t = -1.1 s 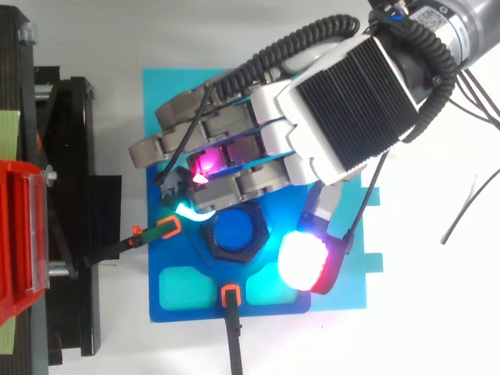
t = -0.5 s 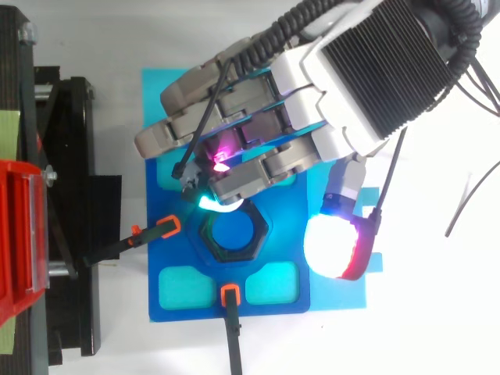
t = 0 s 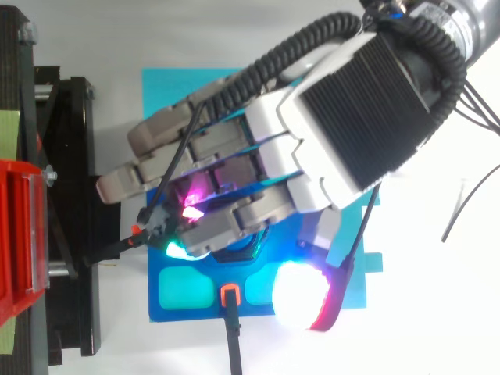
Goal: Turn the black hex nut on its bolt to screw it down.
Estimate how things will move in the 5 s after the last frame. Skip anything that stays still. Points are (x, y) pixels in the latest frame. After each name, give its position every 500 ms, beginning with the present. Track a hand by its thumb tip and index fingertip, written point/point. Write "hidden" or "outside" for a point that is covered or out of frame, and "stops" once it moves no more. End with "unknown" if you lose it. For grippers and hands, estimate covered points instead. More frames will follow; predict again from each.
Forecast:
five-fingered robot hand: (300, 309)/(186, 245) (269, 342)/(162, 288) (264, 323)/(169, 284) (261, 305)/(175, 280) (266, 294)/(182, 270) (267, 285)/(184, 259) (266, 280)/(183, 252) (266, 279)/(183, 251) (265, 280)/(184, 251) (266, 285)/(184, 256) (277, 314)/(164, 267)

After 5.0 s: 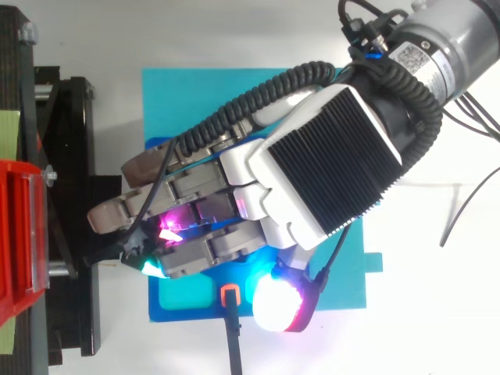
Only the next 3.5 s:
five-fingered robot hand: (277, 314)/(164, 267) (320, 336)/(187, 285) (426, 301)/(311, 219) (453, 267)/(344, 162) (449, 268)/(341, 170) (445, 270)/(337, 177) (445, 269)/(338, 179) (444, 268)/(339, 181)

